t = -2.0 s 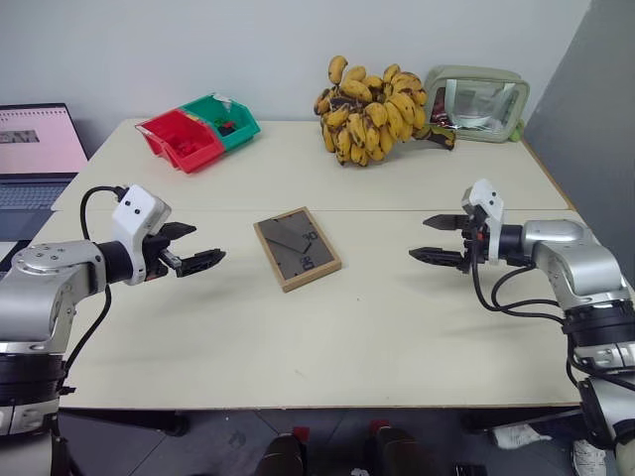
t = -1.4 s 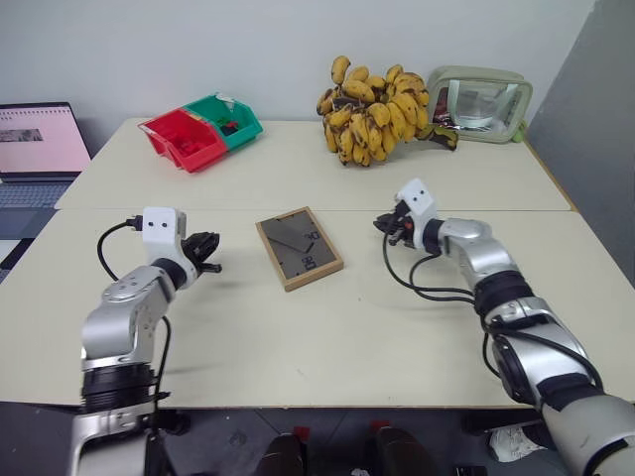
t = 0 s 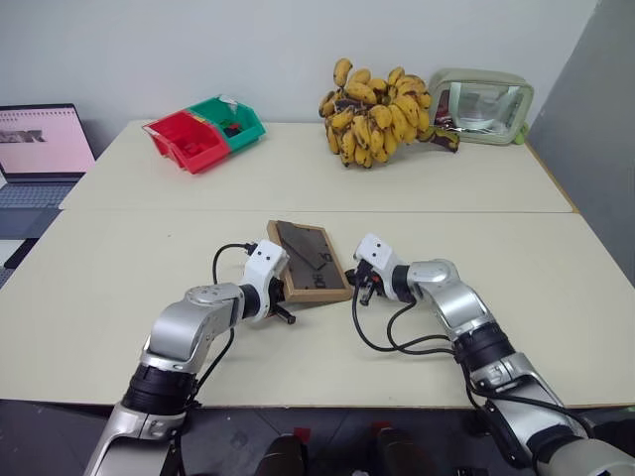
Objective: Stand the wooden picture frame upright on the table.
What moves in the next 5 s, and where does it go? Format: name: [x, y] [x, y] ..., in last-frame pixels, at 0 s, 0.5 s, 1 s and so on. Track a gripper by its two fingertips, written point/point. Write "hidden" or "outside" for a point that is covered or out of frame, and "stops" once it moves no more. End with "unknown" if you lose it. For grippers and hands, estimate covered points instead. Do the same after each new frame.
wooden picture frame: [310, 262] [300, 274] [300, 276] [312, 282] [345, 294] [371, 304] [367, 308] [360, 308] [360, 308] [360, 308] [344, 309]
left gripper: [301, 286]/[297, 283] [269, 305]/[265, 302] [252, 283]/[248, 280] [276, 275]/[273, 272] [316, 284]/[313, 281] [336, 303]/[333, 300] [329, 316]/[326, 313] [314, 318]/[311, 316] [291, 314]/[289, 316] [314, 330]/[306, 337] [338, 325]/[328, 337]
right gripper: [344, 275]/[346, 272] [344, 276]/[346, 273] [330, 263]/[332, 260] [345, 280]/[347, 277] [375, 297]/[377, 294] [403, 297]/[405, 295] [400, 297]/[402, 294] [391, 295]/[393, 292] [398, 294]/[400, 291] [397, 302]/[399, 299] [378, 312]/[380, 309]

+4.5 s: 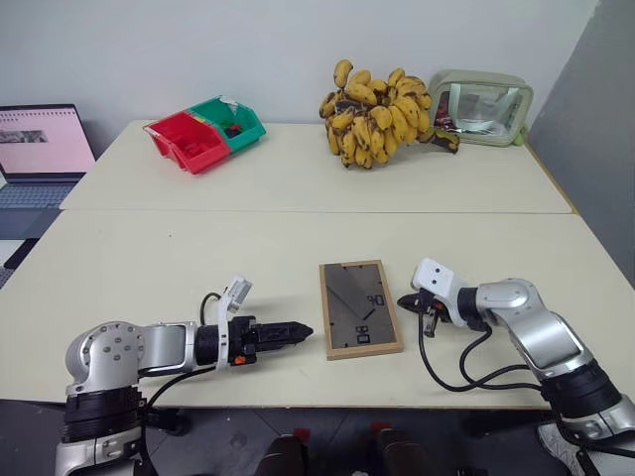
wooden picture frame: [360, 308] [344, 309] [341, 307] [335, 264] [320, 224] [316, 208] [317, 205] [336, 217] [339, 217] [342, 205] [360, 224]
left gripper: [314, 330]/[306, 337] [338, 325]/[328, 337] [348, 328]/[341, 337] [342, 290]/[336, 297] [330, 256]/[325, 260] [325, 242]/[320, 246] [329, 243]/[324, 247] [338, 249]/[333, 254] [340, 246]/[335, 252] [342, 227]/[338, 235] [358, 246]/[353, 254]
right gripper: [397, 302]/[399, 299] [378, 312]/[380, 309] [375, 312]/[377, 309] [392, 268]/[399, 260] [381, 222]/[392, 208] [324, 208]/[340, 188] [314, 209]/[327, 182] [347, 226]/[366, 196] [396, 228]/[414, 193] [398, 221]/[408, 177] [381, 219]/[382, 178]

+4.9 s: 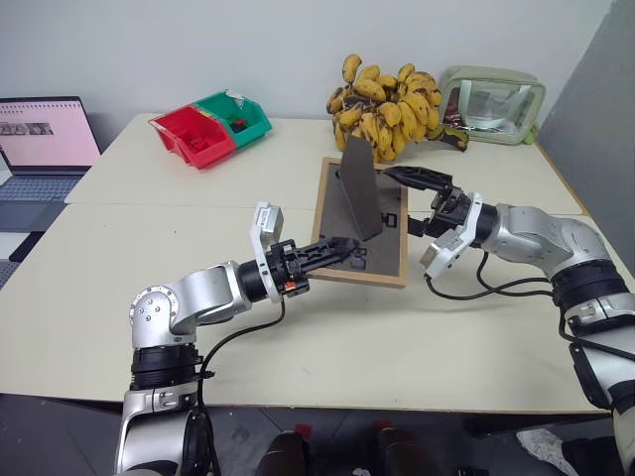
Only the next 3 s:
wooden picture frame: [360, 221] [359, 234] [374, 225] [353, 211] [339, 226] [335, 235] [335, 235]
left gripper: [358, 244]/[353, 252] [357, 252]/[352, 261] [286, 225]/[282, 245] [285, 263]/[257, 259] [291, 285]/[256, 270] [276, 285]/[242, 268] [260, 274]/[227, 255]
right gripper: [382, 218]/[383, 172] [379, 223]/[376, 201] [391, 225]/[395, 208] [357, 236]/[367, 226] [340, 269]/[349, 256] [376, 292]/[384, 266] [403, 285]/[415, 254]

